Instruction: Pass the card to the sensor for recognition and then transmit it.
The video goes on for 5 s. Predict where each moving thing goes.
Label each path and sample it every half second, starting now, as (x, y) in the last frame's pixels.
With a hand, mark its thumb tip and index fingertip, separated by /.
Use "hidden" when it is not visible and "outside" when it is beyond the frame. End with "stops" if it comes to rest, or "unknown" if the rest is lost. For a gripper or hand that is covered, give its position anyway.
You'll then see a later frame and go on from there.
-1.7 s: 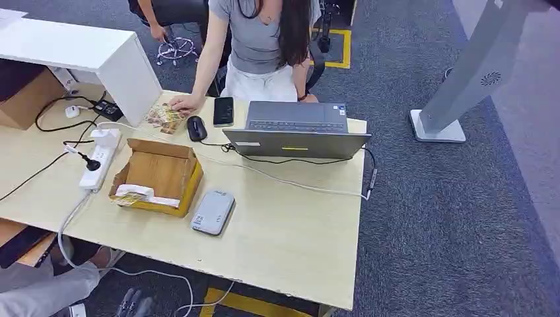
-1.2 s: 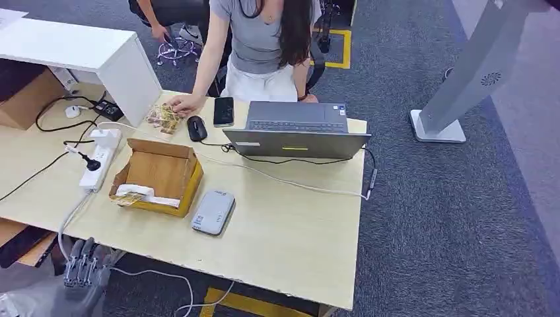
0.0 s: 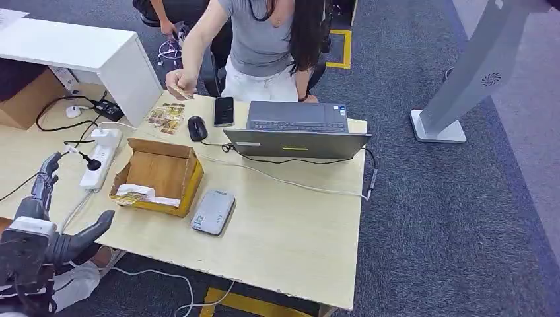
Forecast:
yellow printed card: (178, 92) (130, 131) (78, 140) (67, 139) (92, 148) (139, 154) (126, 160) (121, 156) (118, 158) (157, 179) (184, 193)
left robot hand: (111, 213)/(58, 154) (89, 184)/(60, 126) (60, 165)/(31, 100) (70, 164)/(49, 100) (98, 168)/(85, 103) (116, 169)/(110, 109) (118, 173)/(114, 113) (120, 167)/(121, 138) (120, 164)/(118, 147) (159, 185)/(163, 173) (186, 198)/(186, 183)
human hand on the left: (181, 87)/(173, 91) (140, 119)/(131, 115) (83, 123)/(78, 122) (67, 122)/(62, 124) (87, 129)/(83, 132) (126, 140)/(119, 141) (120, 146)/(115, 146) (140, 136)/(134, 137) (190, 118)/(179, 122) (195, 123)/(182, 128) (196, 132)/(183, 135)

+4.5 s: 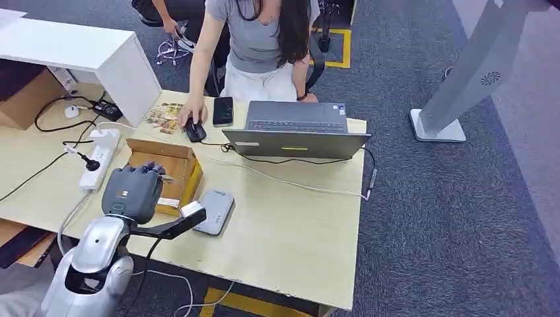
yellow printed card: (157, 179) (184, 193) (193, 218) (195, 221) (196, 221) (146, 128) (139, 122) (142, 121) (152, 124) (162, 126) (166, 128)
left robot hand: (159, 185)/(163, 173) (186, 198)/(186, 183) (195, 224)/(198, 210) (197, 226)/(200, 211) (198, 226)/(202, 211) (144, 134)/(148, 118) (137, 128)/(139, 112) (138, 132)/(140, 107) (142, 141)/(147, 104) (147, 150)/(155, 100) (145, 174)/(150, 118)
human hand on the left: (195, 123)/(182, 128) (196, 132)/(183, 135) (195, 132)/(182, 135) (196, 133)/(183, 136) (198, 132)/(185, 136) (195, 132)/(182, 136) (179, 123)/(169, 132) (172, 119)/(164, 127) (172, 117)/(164, 122) (172, 115)/(164, 116) (178, 119)/(170, 120)

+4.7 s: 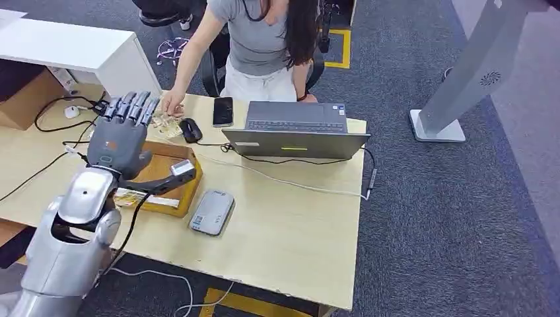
left robot hand: (149, 154)/(157, 99) (142, 187)/(144, 130) (135, 219)/(131, 162) (111, 225)/(106, 170) (100, 229)/(93, 176) (133, 218)/(128, 165) (136, 219)/(131, 168) (119, 230)/(112, 179) (101, 241)/(93, 190) (96, 244)/(87, 193) (102, 241)/(95, 190)
human hand on the left: (172, 114)/(165, 114) (182, 123)/(174, 124) (193, 131)/(184, 135) (193, 130)/(184, 134) (190, 130)/(183, 134) (190, 130)/(182, 134) (188, 133)/(180, 137) (186, 136)/(177, 141) (183, 140)/(174, 146) (179, 138)/(172, 147) (184, 139)/(179, 149)

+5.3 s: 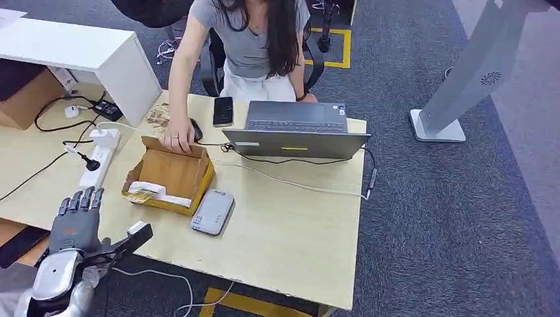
yellow printed card: (139, 195) (146, 198) (152, 201) (153, 204) (153, 210) (152, 208) (153, 206) (153, 190) (144, 153) (128, 116) (141, 101)
open yellow cardboard box: (170, 177) (175, 178) (180, 180) (181, 182) (183, 188) (183, 189) (184, 189) (183, 187) (181, 180) (179, 173) (178, 172)
light grey card sensor: (213, 212) (219, 213) (225, 214) (227, 215) (230, 216) stops
left robot hand: (108, 239)/(101, 188) (122, 231)/(117, 181) (132, 224)/(128, 175) (142, 222)/(139, 172) (153, 220)/(152, 174) (155, 215)/(157, 188) (157, 211)/(160, 196) (157, 195)/(159, 181) (147, 158)/(148, 144) (128, 123)/(128, 107) (131, 127)/(130, 82)
human hand on the left: (192, 142)/(187, 151) (197, 142)/(193, 153) (202, 144)/(199, 154) (203, 146)/(200, 156) (203, 152)/(200, 162) (204, 153)/(201, 163) (204, 153)/(201, 163) (204, 151)/(201, 161) (187, 139)/(183, 146) (145, 115)/(138, 119) (143, 97)/(133, 97)

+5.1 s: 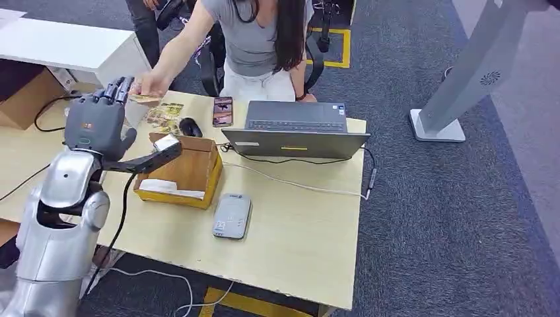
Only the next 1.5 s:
yellow printed card: (145, 99) (165, 112) stops
left robot hand: (133, 130)/(131, 77) (143, 170)/(122, 106) (95, 215)/(26, 151) outside
human hand on the left: (144, 94)/(134, 93) (165, 101)/(153, 99) (177, 102)/(167, 104) (183, 113)/(169, 121)

